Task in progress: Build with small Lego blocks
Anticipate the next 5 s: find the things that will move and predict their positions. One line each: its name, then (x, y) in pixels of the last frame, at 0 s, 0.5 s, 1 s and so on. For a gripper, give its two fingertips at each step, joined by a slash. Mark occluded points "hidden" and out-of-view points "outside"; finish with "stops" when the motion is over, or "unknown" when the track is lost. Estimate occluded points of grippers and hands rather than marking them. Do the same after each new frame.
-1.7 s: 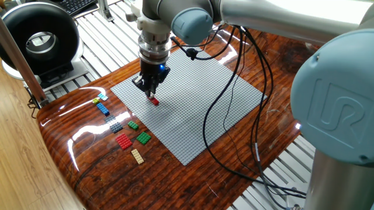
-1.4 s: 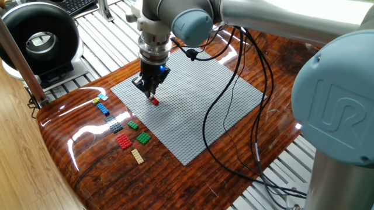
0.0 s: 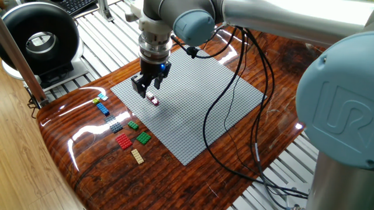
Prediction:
gripper: (144, 95)/(155, 88) (152, 91)/(153, 91) (152, 90)/(153, 90) (151, 89)/(152, 89) (154, 88)/(154, 88) (150, 89)/(151, 89) (149, 90)/(150, 90) (150, 91)/(150, 91) (148, 92)/(148, 92) (150, 90)/(151, 89) (151, 87)/(152, 87)

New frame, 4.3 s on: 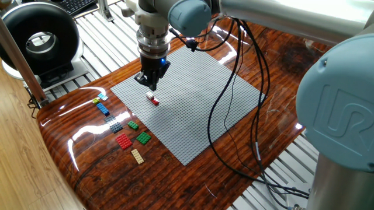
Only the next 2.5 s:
gripper: (148, 92)/(148, 92) (152, 88)/(152, 88) (150, 86)/(151, 86) (158, 82)/(158, 81) (165, 81)/(165, 81) (177, 74)/(178, 73)

